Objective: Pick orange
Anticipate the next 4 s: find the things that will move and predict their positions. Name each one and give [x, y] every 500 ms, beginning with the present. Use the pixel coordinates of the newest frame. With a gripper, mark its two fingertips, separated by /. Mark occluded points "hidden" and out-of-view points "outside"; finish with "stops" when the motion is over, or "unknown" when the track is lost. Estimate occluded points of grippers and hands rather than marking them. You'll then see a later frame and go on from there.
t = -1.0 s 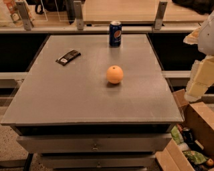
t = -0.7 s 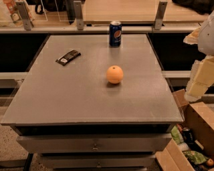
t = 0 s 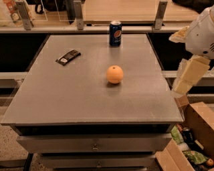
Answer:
orange: [115, 74] [115, 74] [115, 74] [115, 74] [115, 74] [115, 74] [114, 74] [115, 71] [119, 63]
robot gripper: [170, 39]/[175, 96] [150, 42]/[155, 92] [134, 45]/[138, 90] [123, 49]/[125, 91] [114, 54]/[116, 93] [111, 60]/[111, 94] [108, 64]/[108, 88] [107, 64]/[108, 80] [110, 56]/[113, 72]

